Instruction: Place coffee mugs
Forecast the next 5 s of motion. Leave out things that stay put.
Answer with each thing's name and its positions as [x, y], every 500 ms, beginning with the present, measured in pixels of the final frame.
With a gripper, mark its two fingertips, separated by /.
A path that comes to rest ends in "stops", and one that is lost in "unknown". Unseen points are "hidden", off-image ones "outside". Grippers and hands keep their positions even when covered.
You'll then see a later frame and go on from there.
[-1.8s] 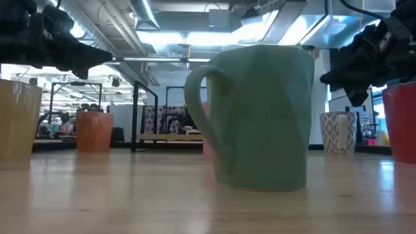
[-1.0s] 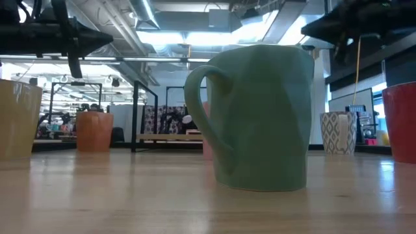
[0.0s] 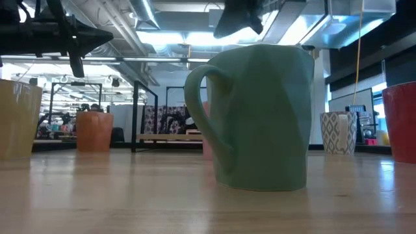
pink mug: [225, 131] [225, 131] [225, 131] [225, 131] [225, 109] hidden hidden hidden hidden hidden hidden
robot's left gripper: [113, 36]/[113, 36] [113, 36]/[113, 36] [114, 40]/[114, 40] [114, 43]/[114, 43] [114, 43]/[114, 43] [115, 46]/[115, 46] stops
robot's right gripper: [215, 38]/[216, 38] [230, 79]/[236, 83] [228, 97]/[243, 103] [233, 118]/[240, 119] [235, 113]/[236, 113] [236, 65]/[236, 65] [253, 80]/[253, 80] [260, 99]/[260, 99] [261, 107]/[261, 107] [262, 107]/[264, 106] [253, 83]/[256, 83]

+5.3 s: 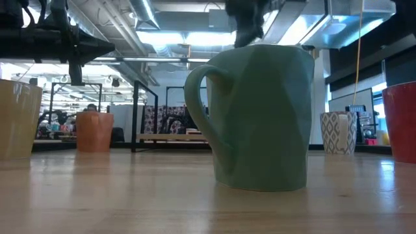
red mug with white handle: [410, 122] [410, 122] [410, 122] [410, 122] [410, 122] [410, 122] [411, 122] [405, 114] [349, 81] [271, 62] [238, 64]
robot's right gripper: [235, 46]/[238, 51] [228, 7]/[228, 18] [265, 10]/[266, 22] [356, 24]/[357, 35] [403, 82]/[394, 86] [390, 94]/[379, 95] [407, 117]/[394, 116] [406, 115]/[404, 115] [330, 78]/[329, 79] [265, 54]/[265, 54] [234, 68]/[234, 68]

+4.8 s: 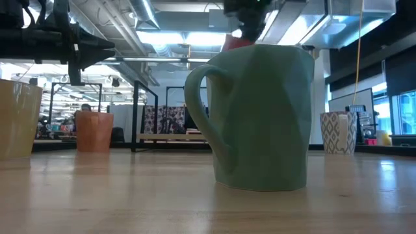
robot's right gripper: [240, 56]/[240, 56] [235, 89]/[235, 89] [235, 96]/[235, 96] [238, 100]/[238, 100] [237, 102]/[237, 102] [238, 105]/[238, 105] [236, 105]/[238, 105] [235, 108]/[237, 108] [234, 95]/[236, 94] [204, 85]/[207, 86] [208, 94]/[210, 94]

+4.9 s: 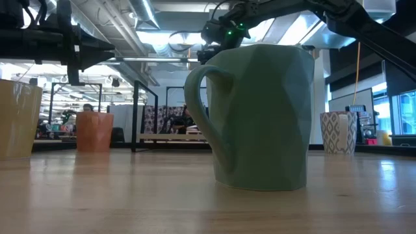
robot's left gripper: [115, 54]/[115, 48] [115, 54]/[115, 48] [115, 54]/[115, 48] [114, 54]/[115, 48] [115, 44]/[113, 32] [125, 21]/[121, 9] [139, 28]/[137, 16] [58, 46]/[55, 39] [26, 84]/[16, 81] [20, 103]/[10, 101] [21, 105]/[14, 103]
robot's right gripper: [207, 93]/[210, 93] [210, 99]/[213, 99] [212, 98]/[214, 98] [190, 47]/[191, 50] [190, 11]/[190, 17] [206, 7]/[207, 14] [264, 21]/[263, 28] [304, 31]/[300, 38] [291, 35]/[289, 40] [286, 36]/[286, 41] [285, 37]/[285, 41]

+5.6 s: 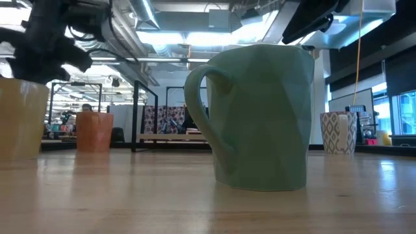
yellow mug: [17, 118] [83, 91] [150, 64] [183, 69] [194, 96] [199, 109] [201, 112] stops
robot's left gripper: [30, 104]/[29, 104] [105, 43]/[105, 42] [160, 32]/[160, 31] [182, 67]/[182, 67] [189, 93]/[189, 93] [195, 97]/[195, 97] [195, 102]/[196, 102] [198, 102]/[200, 101] [201, 78]/[203, 78] [214, 77]/[215, 75] [203, 97]/[205, 96]
robot's right gripper: [286, 37]/[286, 42] [293, 45]/[292, 49] [280, 58]/[282, 60] [275, 70]/[278, 71] [275, 75]/[277, 75] [274, 74]/[276, 75] [272, 73]/[275, 74] [272, 73]/[275, 74] [275, 78]/[277, 79] stops

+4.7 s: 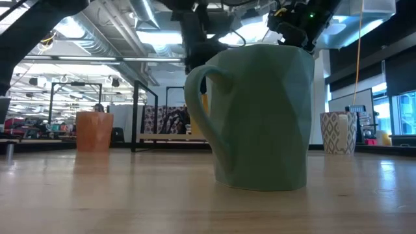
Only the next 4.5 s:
robot's left gripper: [203, 94]/[205, 93] [201, 97]/[202, 97] [196, 98]/[198, 98] [194, 92]/[196, 91] [238, 73]/[239, 72] [239, 88]/[241, 88] [238, 98]/[240, 97] [238, 97]/[239, 96] [241, 93]/[242, 93] [223, 84]/[224, 84]

